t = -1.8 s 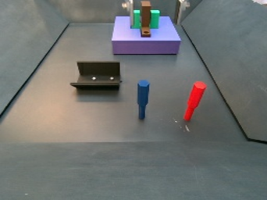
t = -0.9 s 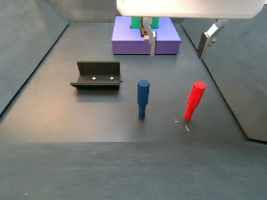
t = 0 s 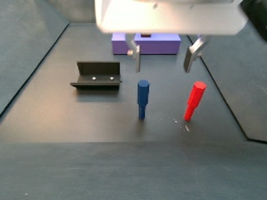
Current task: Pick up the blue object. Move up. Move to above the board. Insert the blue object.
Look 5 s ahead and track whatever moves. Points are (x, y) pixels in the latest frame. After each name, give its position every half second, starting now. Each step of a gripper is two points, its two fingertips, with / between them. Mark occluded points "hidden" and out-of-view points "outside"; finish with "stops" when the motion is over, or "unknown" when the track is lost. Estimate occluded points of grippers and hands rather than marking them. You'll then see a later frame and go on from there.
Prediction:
blue hexagonal peg: (143, 99) (143, 99) (143, 99) (145, 99) (149, 98) (149, 96) (145, 95) (146, 66) (150, 29) hidden hidden
gripper: (137, 69)/(183, 70) (125, 87)/(168, 87) (128, 93)/(169, 93) (128, 99)/(167, 99) (139, 98)/(156, 98) (139, 96)/(156, 96) (134, 94)/(152, 94) (134, 78)/(153, 79) (135, 12)/(162, 13) outside outside

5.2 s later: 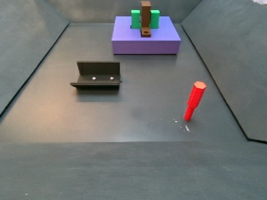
blue hexagonal peg: hidden hidden hidden hidden hidden (144, 2) (143, 5) (143, 5) (143, 6) (142, 7) (142, 10)
gripper: outside outside outside outside outside outside outside outside (136, 0)/outside (137, 1)/(146, 0) (136, 7)/(145, 7)

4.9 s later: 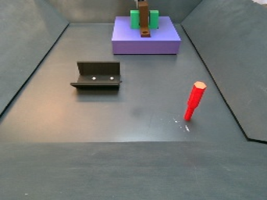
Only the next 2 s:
gripper: (136, 6)/(145, 5) (136, 9)/(145, 8) (136, 8)/(145, 7) (135, 7)/(145, 6) (136, 12)/(145, 11)

